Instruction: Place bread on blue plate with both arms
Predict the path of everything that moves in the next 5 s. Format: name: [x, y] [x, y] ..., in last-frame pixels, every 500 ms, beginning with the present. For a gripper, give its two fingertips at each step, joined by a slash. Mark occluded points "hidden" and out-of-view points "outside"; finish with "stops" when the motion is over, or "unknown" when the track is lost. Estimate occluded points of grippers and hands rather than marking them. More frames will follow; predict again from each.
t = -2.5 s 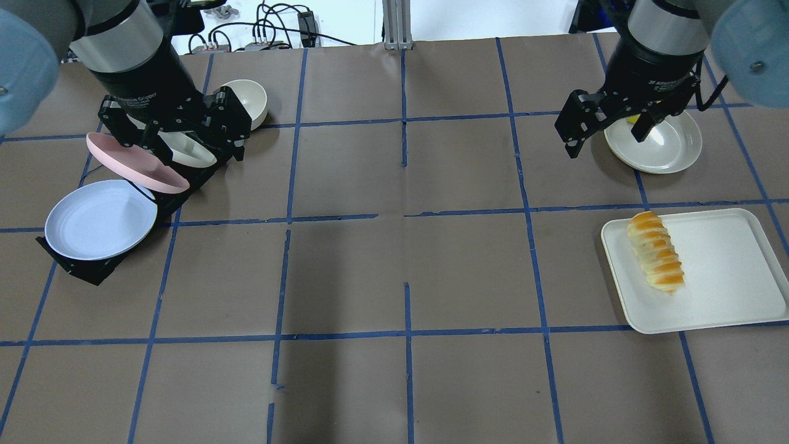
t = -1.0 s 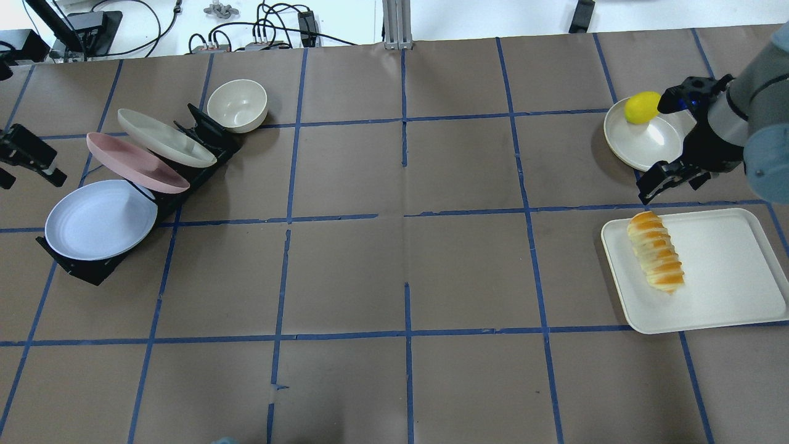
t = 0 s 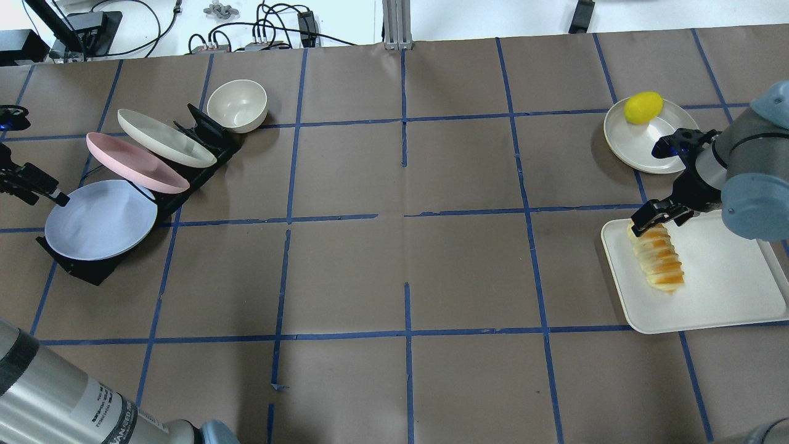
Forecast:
blue plate: [101, 220] [100, 220] [99, 220] [93, 220] [88, 220] [126, 223] [237, 217] [338, 199] [389, 193] [397, 198] [406, 202]
striped bread roll: [656, 252] [656, 252] [657, 248] [662, 235] [667, 223] [664, 197] [622, 153] [571, 133] [540, 154] [494, 178] [447, 202]
robot's left gripper: [34, 200]/[63, 201] [55, 210]/[75, 211] [67, 212]/[70, 212] [50, 206]/[52, 206] [24, 203]/[26, 203] [71, 212]/[74, 211] [189, 207]/[191, 206] [295, 186]/[298, 186] [352, 179]/[355, 179] [363, 182]/[368, 182] [290, 159]/[321, 158]
robot's right gripper: [636, 230]/[675, 221] [633, 241]/[671, 231] [640, 245]/[673, 236] [655, 241]/[661, 239] [665, 220]/[669, 218] [664, 186]/[668, 185] [625, 132]/[630, 131] [567, 112]/[573, 111] [540, 139]/[545, 139] [499, 177]/[503, 177] [446, 198]/[450, 198]

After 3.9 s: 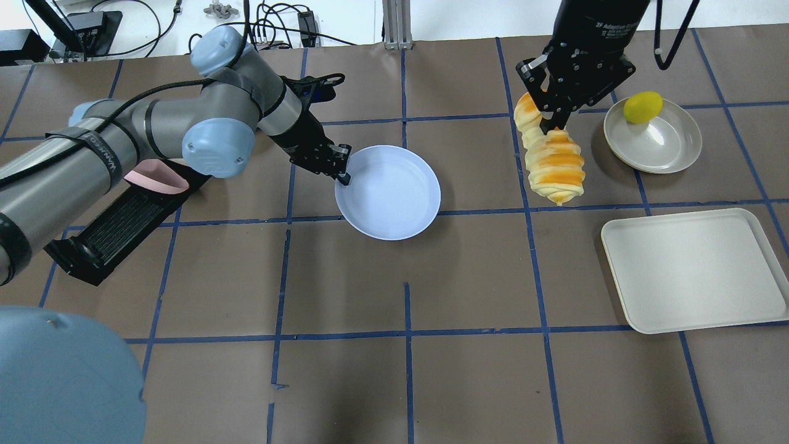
blue plate: [387, 192] [396, 197] [404, 201] stops
striped bread roll: [550, 149] [503, 173] [456, 198] [418, 211] [405, 210] [403, 209] [396, 206] stops
robot's left gripper: [345, 179]/[348, 179] [365, 183]/[368, 183] [311, 161]/[337, 160] [220, 152]/[269, 156] [179, 146]/[239, 149] [184, 144]/[248, 143] [179, 148]/[243, 147] [178, 147]/[242, 146] [174, 146]/[238, 145] [166, 139]/[231, 142] [172, 143]/[236, 145]
robot's right gripper: [546, 133]/[551, 132] [512, 170]/[517, 169] [453, 198]/[457, 198] [418, 195]/[421, 195] [405, 195]/[409, 195] [405, 198]/[416, 198] [391, 196]/[433, 197] [402, 145]/[448, 147] [463, 103]/[512, 99] [511, 118]/[567, 117] [528, 111]/[589, 111]

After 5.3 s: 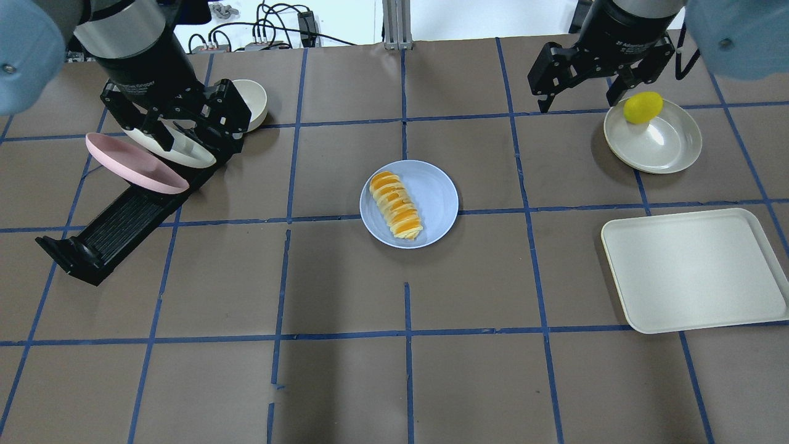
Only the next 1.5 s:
robot's right gripper: [543, 108]/[606, 103] [551, 136]/[614, 128] [559, 130]/[625, 121] [564, 116]/[629, 106]

